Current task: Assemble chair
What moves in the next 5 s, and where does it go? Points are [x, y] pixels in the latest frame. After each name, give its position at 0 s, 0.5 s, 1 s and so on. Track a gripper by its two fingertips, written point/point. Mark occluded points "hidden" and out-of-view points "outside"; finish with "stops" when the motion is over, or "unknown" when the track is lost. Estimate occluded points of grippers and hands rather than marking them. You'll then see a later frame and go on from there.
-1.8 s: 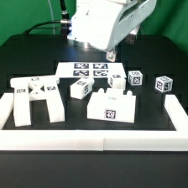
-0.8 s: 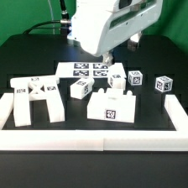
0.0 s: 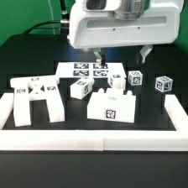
white chair seat: [112, 106] [112, 106] [112, 106] [112, 106] [112, 106] [112, 106] [112, 106] [113, 106] [113, 107] [119, 109] [128, 114]
gripper: [105, 64]/[136, 62] [111, 64]/[142, 66] [117, 76]/[148, 78] [119, 78]/[150, 79] [118, 93]/[148, 94] [118, 101]/[148, 102] [123, 104]/[147, 104] [133, 105]/[137, 105] [135, 105]/[136, 105] [140, 106]/[141, 106] [151, 112]/[152, 112]

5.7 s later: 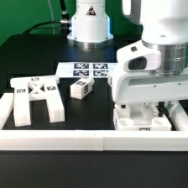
white chair seat: [142, 120] [145, 120] stops
gripper: [161, 118]/[162, 118] [166, 119]/[167, 119] [160, 118]/[166, 118] [140, 104]/[171, 102] [133, 91]/[164, 89] [127, 84]/[156, 82] [109, 80]/[135, 78] [105, 79]/[131, 77] [105, 77]/[130, 76] [106, 79]/[130, 78] [106, 83]/[130, 82]

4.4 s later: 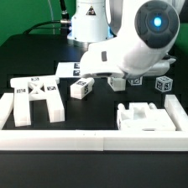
white chair leg: [116, 79] [116, 79] [116, 79] [116, 79] [120, 77] [125, 73] [131, 70] [138, 72] [145, 78] [153, 85] [156, 89]
gripper: [105, 77]/[130, 76] [106, 82]/[130, 81] [105, 84]/[129, 83] [112, 84]/[123, 83] [113, 82]/[124, 82] [117, 70]/[129, 69] [123, 74]/[136, 73] [130, 75]/[143, 74] [141, 74]/[155, 73] [143, 78]/[157, 77] [148, 85]/[164, 84]

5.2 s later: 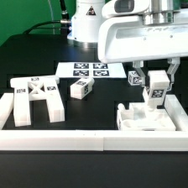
white chair leg: [156, 89] [166, 90] [168, 94] [170, 98] [171, 102] [172, 106] [170, 105] [166, 103] stops
gripper: [149, 85]/[165, 84] [158, 85]/[174, 83] [165, 88]/[181, 86] [167, 94]/[182, 92] [163, 96]/[179, 94] [164, 101]/[179, 99] [163, 99]/[178, 97] [155, 100]/[186, 96] [149, 96]/[183, 92] [149, 91]/[183, 87] [150, 93]/[182, 88]

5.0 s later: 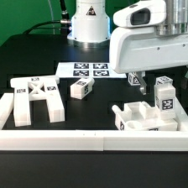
white chair seat: [145, 119] [145, 119] [146, 119] [148, 118] [151, 117] stops
white chair leg: [165, 103] [165, 103] [166, 103] [168, 103] [171, 103] stops
gripper: [150, 93]/[182, 88] [151, 97]/[184, 92] [160, 96]/[175, 94] [160, 96]/[176, 95] [164, 95]/[180, 96] [165, 94]/[179, 97] [157, 92]/outside [156, 96]/outside [158, 99]/outside [162, 99]/[183, 92] [165, 98]/[180, 95]

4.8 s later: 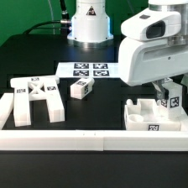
gripper: [166, 98]/[179, 94] [164, 98]/[180, 97] [164, 97]/[179, 99] [164, 96]/[179, 100] [156, 97]/outside [158, 100]/outside [161, 101]/outside [162, 101]/[178, 95] [165, 100]/[176, 96] [163, 99]/[178, 97] [164, 98]/[180, 99]

